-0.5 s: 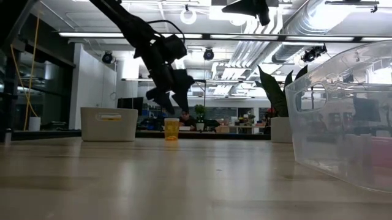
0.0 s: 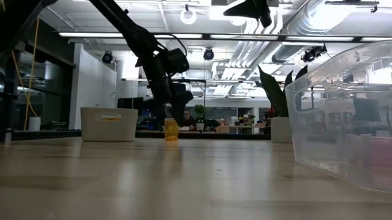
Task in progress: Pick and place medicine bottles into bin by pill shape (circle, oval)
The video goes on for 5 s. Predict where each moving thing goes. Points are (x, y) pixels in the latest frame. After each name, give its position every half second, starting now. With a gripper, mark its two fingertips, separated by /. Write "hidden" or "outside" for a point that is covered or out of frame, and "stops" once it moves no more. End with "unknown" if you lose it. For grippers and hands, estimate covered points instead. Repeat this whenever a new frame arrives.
orange medicine bottle: (171, 129) (168, 115) (164, 101) (139, 86) (110, 97) (106, 115) (106, 119) stops
robot's left gripper: (167, 120)/(181, 119) (168, 120)/(179, 121) (171, 117)/(179, 116) (142, 67)/(147, 65) (103, 91)/(111, 90) (99, 105)/(108, 107) (115, 86)/(126, 82) outside outside (90, 5)/(90, 5) (92, 23)/(92, 23)
robot's right gripper: outside/(222, 14) outside/(223, 16) outside/(223, 16) outside/(225, 20) (218, 2)/(225, 22) (218, 2)/(225, 22) (218, 2)/(225, 22) (217, 2)/(225, 21) (227, 3)/(228, 5) (262, 18)/(262, 18) (285, 36)/(285, 36)

